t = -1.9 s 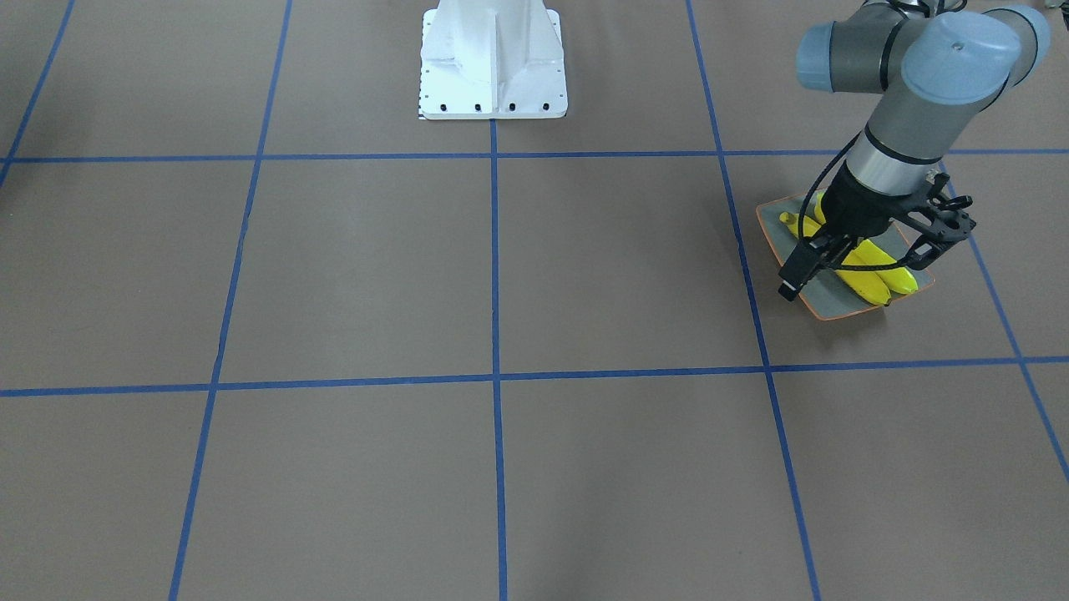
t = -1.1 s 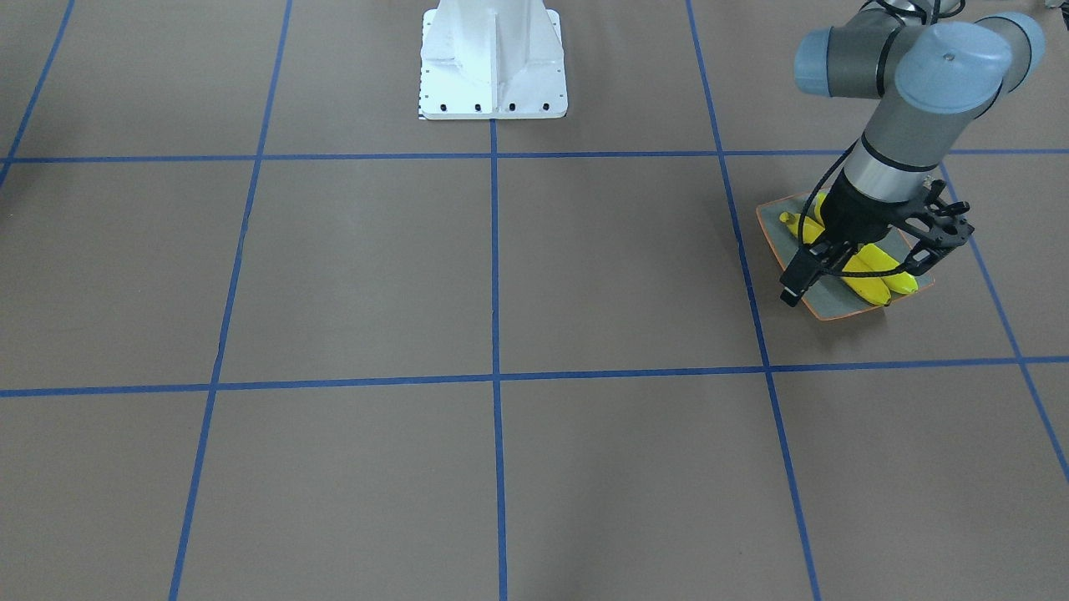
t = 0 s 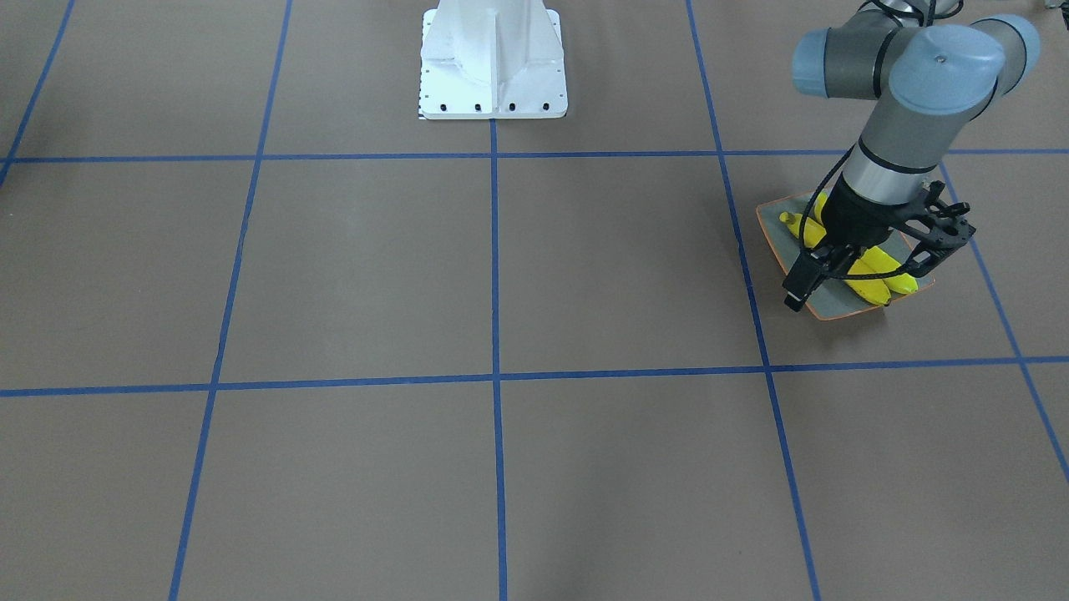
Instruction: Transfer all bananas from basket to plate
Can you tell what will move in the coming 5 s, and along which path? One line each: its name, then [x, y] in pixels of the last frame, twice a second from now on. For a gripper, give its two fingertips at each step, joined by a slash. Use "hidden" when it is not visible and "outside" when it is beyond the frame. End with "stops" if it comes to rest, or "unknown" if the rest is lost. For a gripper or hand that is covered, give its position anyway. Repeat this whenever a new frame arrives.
yellow banana: hidden hidden hidden hidden hidden hidden [140, 347] [287, 311] [408, 274] [475, 244] [496, 226]
robot's left gripper: [835, 278]/[794, 307] [836, 278]/[794, 307] [839, 277]/[798, 306] [838, 278]/[797, 306] [814, 291]/[772, 315] [778, 327]/[735, 346] [737, 351]/[696, 363] [706, 338]/[664, 343] [658, 317]/[612, 314] [603, 289]/[558, 271] [568, 257]/[531, 230]
robot's right gripper: outside outside outside outside outside outside [165, 293]/[130, 303] [340, 252]/[309, 267] [431, 227]/[403, 244] [490, 197]/[464, 214] [510, 179]/[484, 198]

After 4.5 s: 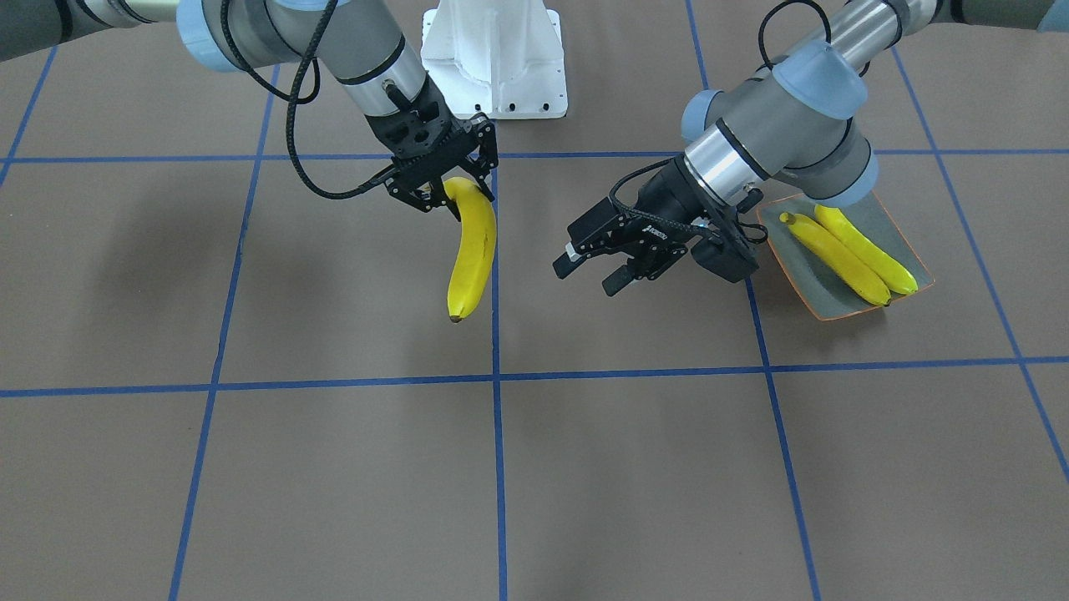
yellow banana: [473, 245] [494, 227] [508, 217] [514, 211] [512, 208] [510, 205] [594, 220] [679, 234] [758, 245] [831, 251] [866, 245]
robot's left gripper: [606, 291]/[560, 274] [571, 260]/[533, 233] [550, 239]/[515, 212] [540, 234]/[508, 209] [534, 228]/[504, 205] [514, 220]/[497, 207] [537, 227]/[521, 215] [675, 255]/[664, 248] [761, 268]/[754, 267] [838, 270]/[834, 274] [876, 263]/[873, 269]
robot's right gripper: [487, 199]/[460, 216] [508, 180]/[483, 200] [523, 165]/[498, 186] [527, 162]/[502, 183] [528, 162]/[504, 183] [536, 150]/[502, 181] [496, 143]/[443, 191] [433, 181]/[375, 218] [407, 200]/[348, 231] [403, 207]/[343, 235] [402, 210]/[342, 237]

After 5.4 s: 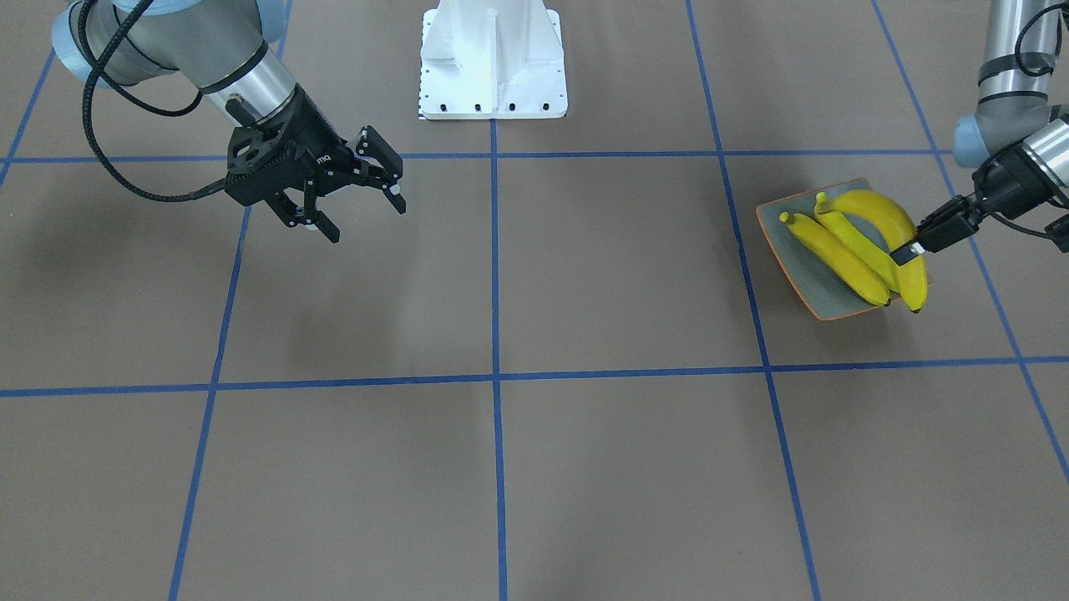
yellow banana: [889, 237] [881, 246] [874, 256] stops
robot's left gripper: [896, 253]/[894, 260] [902, 250]/[899, 261] [904, 248]/[901, 263] [902, 262]/[897, 270] [940, 284]/[923, 282] [997, 313]/[963, 308] [1061, 334]/[1005, 329] outside/[1019, 321] outside/[1018, 316] outside/[1016, 311] outside/[1014, 307]
robot's right gripper: [401, 211]/[341, 238] [401, 211]/[341, 238] [401, 211]/[341, 238] [350, 237]/[287, 259] [189, 304]/[120, 313] outside outside outside outside outside outside

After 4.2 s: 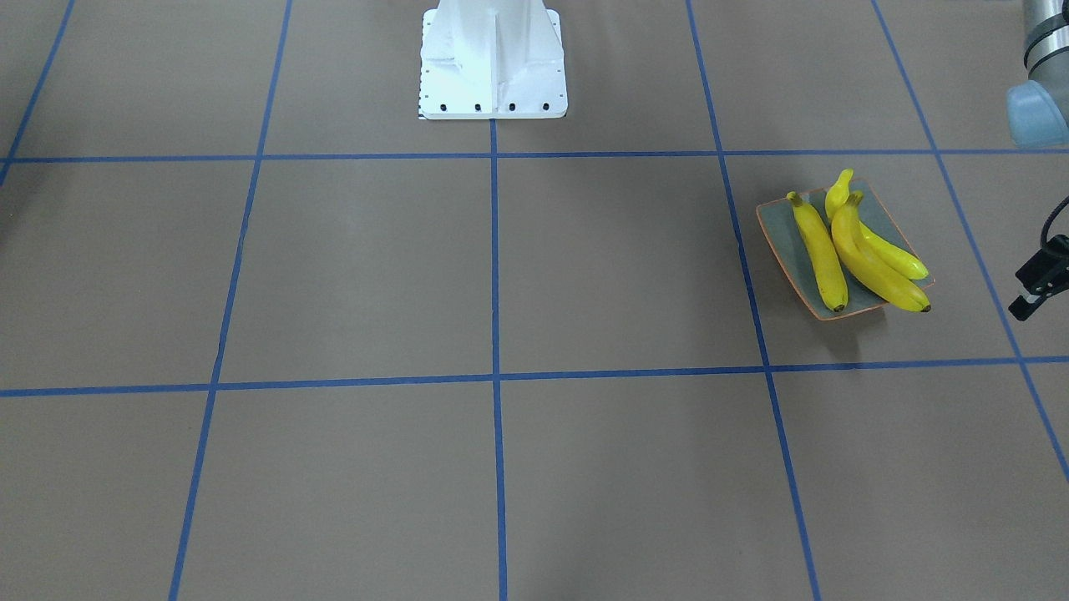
yellow banana: hidden hidden hidden hidden hidden hidden hidden hidden [104, 359] [240, 318] [365, 277]
robot's left gripper: outside/[1017, 315] outside/[1015, 310] outside/[1013, 306] outside/[1013, 299] outside/[1012, 299] [1066, 301]/[1006, 297] [1038, 301]/[983, 292] [992, 314]/[936, 302] [885, 314]/[828, 293] [759, 287]/[708, 260] [669, 247]/[624, 204]
robot's right gripper: outside outside outside outside outside outside outside outside [124, 336]/[94, 339] [300, 286]/[270, 291] [410, 237]/[383, 246]

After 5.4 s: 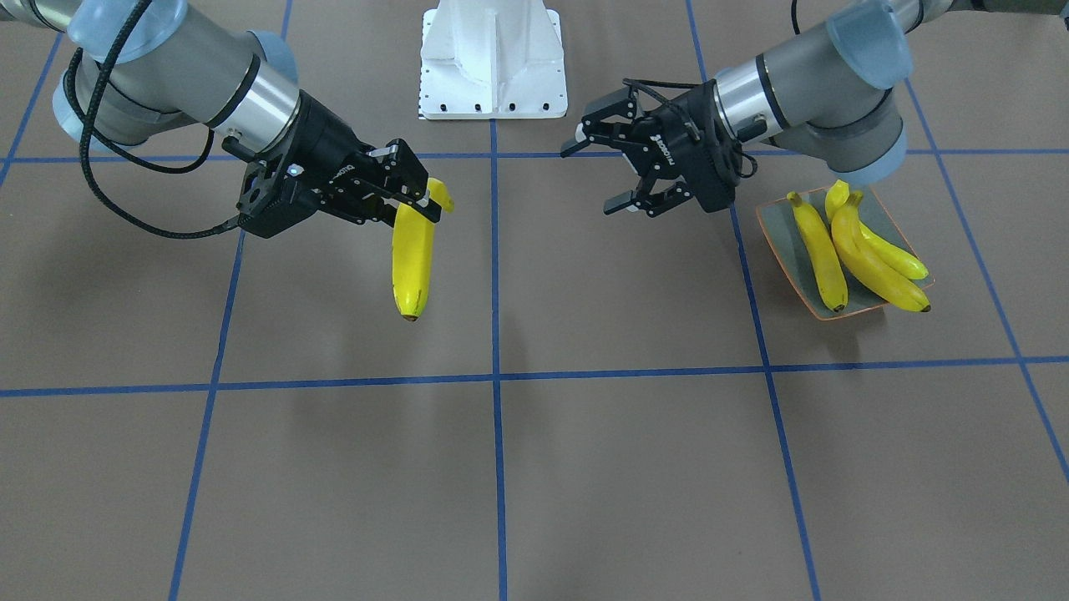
yellow banana: [414, 247] [437, 227] [460, 207] [477, 189] [482, 185] [487, 182] [493, 180] [498, 179] [619, 211] [765, 250] [803, 249]
robot's left gripper: [591, 198]/[553, 142] [540, 168]/[506, 107] [526, 163]/[493, 100] [519, 165]/[485, 102] [513, 162]/[480, 101] [507, 156]/[477, 101] [492, 143]/[476, 114] [497, 143]/[481, 116] [608, 179]/[593, 159] [746, 228]/[729, 216] [811, 236]/[790, 228]
robot's right gripper: [444, 210]/[418, 222] [471, 185]/[447, 199] [490, 164]/[467, 179] [497, 156]/[474, 170] [502, 150]/[479, 165] [505, 147]/[483, 162] [510, 142]/[487, 157] [497, 124]/[455, 160] [413, 172]/[376, 203] [364, 219]/[329, 241] [352, 247]/[317, 264]

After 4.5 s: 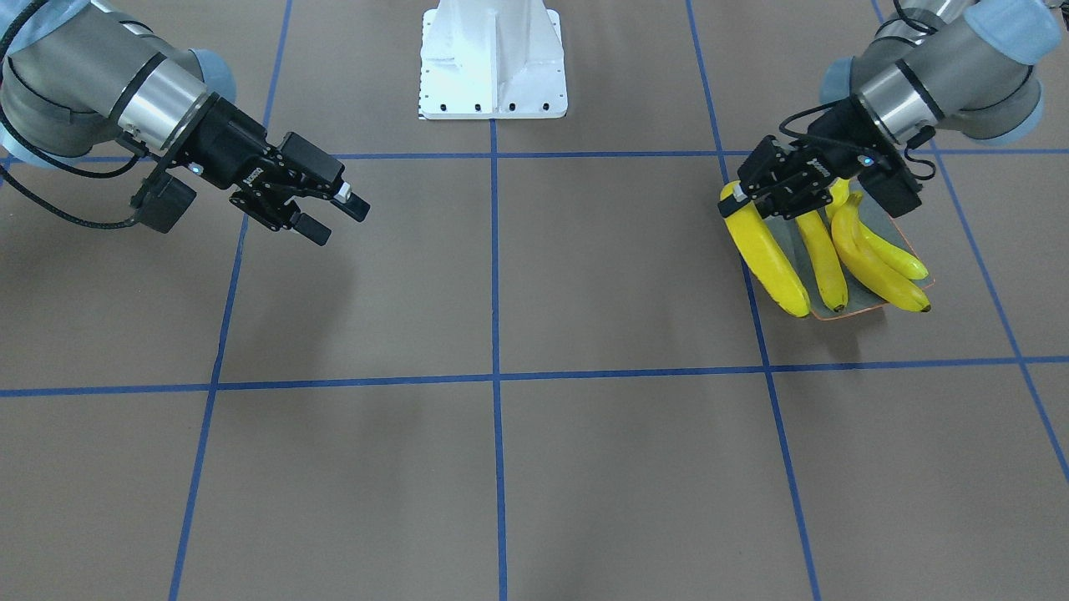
yellow banana: [762, 250] [800, 249] [838, 248] [867, 247] [862, 249] [857, 250] [854, 249] stops
robot's left gripper: [736, 225]/[719, 213] [808, 237]/[787, 229] [840, 226]/[815, 222] [850, 218]/[823, 217] [845, 221]/[819, 221] [849, 225]/[819, 224] [868, 224]/[809, 223] [913, 231]/[847, 225] [997, 247]/[926, 238] [1053, 262]/[982, 252] outside/[1022, 272]
robot's right gripper: [365, 217]/[330, 239] [352, 244]/[318, 262] [351, 265]/[316, 279] [350, 271]/[315, 284] [348, 275]/[313, 286] [348, 275]/[313, 286] [348, 274]/[314, 285] [301, 288]/[265, 298] [116, 306]/[68, 316] outside outside

